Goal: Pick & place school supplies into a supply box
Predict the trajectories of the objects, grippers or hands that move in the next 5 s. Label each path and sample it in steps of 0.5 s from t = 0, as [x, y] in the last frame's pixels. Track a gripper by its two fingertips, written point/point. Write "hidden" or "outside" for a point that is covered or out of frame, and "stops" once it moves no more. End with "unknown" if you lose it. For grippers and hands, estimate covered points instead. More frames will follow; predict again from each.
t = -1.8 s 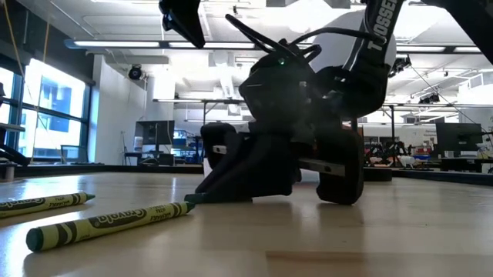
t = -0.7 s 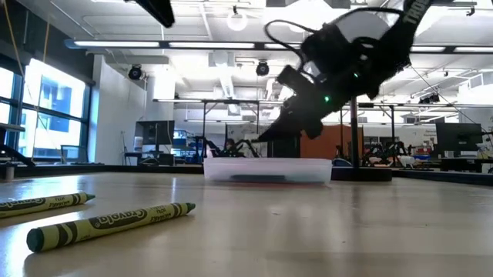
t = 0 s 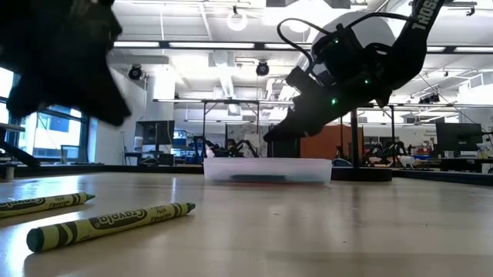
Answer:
green crayon with yellow wrapper: [37, 205] [35, 204] [25, 201] [20, 199] [19, 199] [18, 199] [24, 198] [36, 198] [49, 197] [60, 196] [72, 195]
robot's left gripper: [121, 118]/[129, 107] [81, 188]/[88, 180] [35, 160]/[36, 158] [10, 149]/[11, 146] outside [20, 129]/[33, 121] outside [51, 213]/[52, 213] [54, 209]/[67, 210] [84, 208]/[90, 208] [110, 212]/[115, 213]
robot's right gripper: [264, 138]/[264, 138] [261, 132]/[261, 132] [261, 131]/[261, 131] [261, 131]/[261, 131] [257, 122]/[257, 122] [252, 111]/[252, 112] stops

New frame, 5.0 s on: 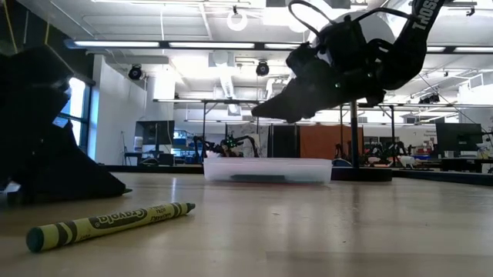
green crayon with yellow wrapper: [72, 195] [75, 195] [100, 179] hidden hidden hidden hidden hidden hidden hidden hidden
robot's left gripper: [110, 212]/[115, 213] [110, 216]/[115, 219] [129, 206]/[132, 206] [234, 109]/[237, 108] [281, 138]/[284, 138] [279, 165]/[284, 165] [294, 77]/[296, 73] outside outside outside outside
robot's right gripper: [254, 111]/[253, 111] [256, 116]/[256, 117] [274, 96]/[272, 97] [347, 64]/[343, 66] [400, 110]/[397, 110] [407, 107]/[403, 108] [354, 48]/[351, 49] [312, 10]/[308, 11] [223, 47]/[218, 47] [189, 60]/[186, 59] [175, 40]/[172, 40]

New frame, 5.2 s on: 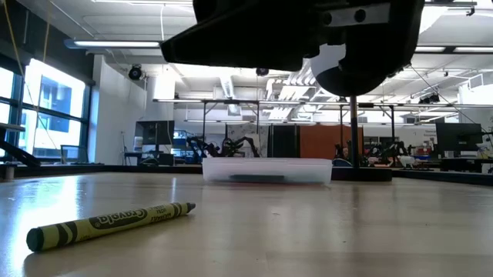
green crayon with yellow wrapper: [110, 225] [110, 225] [110, 225] [110, 225] [110, 225] [119, 226] [175, 115] [205, 118] hidden hidden hidden
robot's right gripper: [175, 48]/[173, 48] [175, 11]/[157, 16] [127, 77]/[100, 72] [113, 134]/[87, 126] [126, 243]/[97, 228] [134, 256]/[128, 253] [168, 104]/[166, 104] [194, 114]/[193, 115] [233, 156]/[233, 155] [236, 157]/[236, 156] [260, 108]/[260, 108]

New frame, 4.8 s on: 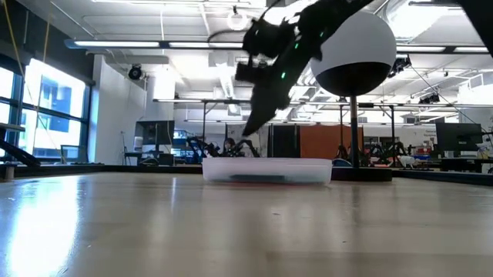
translucent supply box with pink lid: [267, 171] [267, 171] [267, 171] [267, 171] [272, 171] [296, 174] [320, 177] [324, 178] stops
robot's left gripper: outside outside [136, 47]/[142, 46] [212, 87]/[216, 84] [195, 126]/[200, 124] [196, 139]/[200, 138] [221, 124]/[224, 122] [221, 124]/[226, 120] [226, 152]/[231, 149] [231, 161]/[235, 158] [231, 163]/[235, 160]
robot's right gripper: [245, 136]/[245, 135] [296, 114]/[294, 116] [315, 95]/[314, 95] [311, 137]/[311, 137] [297, 166]/[297, 166] [320, 178]/[320, 178] [361, 127]/[361, 127] [383, 119]/[383, 119] [393, 168]/[393, 168] [386, 170]/[386, 170] [377, 175]/[377, 175]

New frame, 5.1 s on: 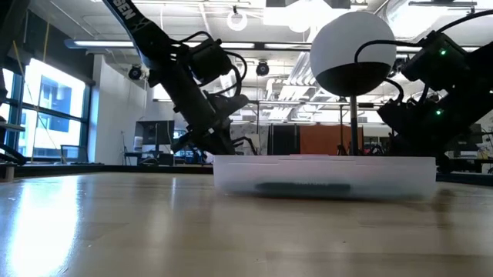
translucent supply box with pink lid: [324, 178] [317, 173] [310, 168] [318, 166] [321, 165] [326, 166] [319, 185] [316, 196] stops
robot's left gripper: [230, 163]/[235, 160] [238, 157]/[242, 155] [241, 138]/[245, 135] [241, 125]/[245, 122] [236, 119]/[240, 117] [230, 100]/[235, 98] [228, 64]/[231, 61] outside [168, 12]/outside [173, 80]/[168, 47] [108, 110]/[95, 74]
robot's right gripper: [376, 176]/[376, 176] [356, 165]/[356, 165] [356, 160]/[356, 160] [362, 148]/[362, 148] [375, 129]/[375, 129] [395, 105]/[395, 105] [421, 82]/[421, 82] [390, 107]/[390, 107] [394, 167]/[394, 167] [415, 181]/[415, 181] [411, 178]/[411, 178]

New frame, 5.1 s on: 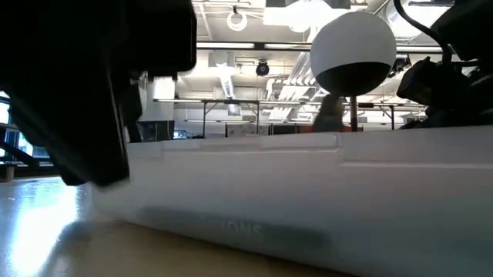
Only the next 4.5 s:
translucent supply box with pink lid: [316, 196] [327, 195] [340, 163] [358, 142] [394, 159] [408, 165] [410, 166] [412, 166] [414, 166] [389, 166]
robot's left gripper: [110, 150]/[101, 123] [195, 161]/[193, 145] [199, 163]/[198, 147] [238, 170]/[242, 161] [282, 146]/[288, 140] [314, 105]/[320, 98] [321, 100]/[327, 94] [317, 107]/[322, 102] [327, 93]/[332, 87] [329, 62]/[334, 56]
robot's right gripper: [409, 176]/[409, 176] [395, 161]/[395, 161] [375, 127]/[375, 127] [386, 53]/[386, 53] [392, 92]/[392, 92] [393, 84]/[393, 84] [413, 144]/[413, 144] [398, 120]/[398, 120] [410, 142]/[410, 142] [379, 156]/[379, 156]

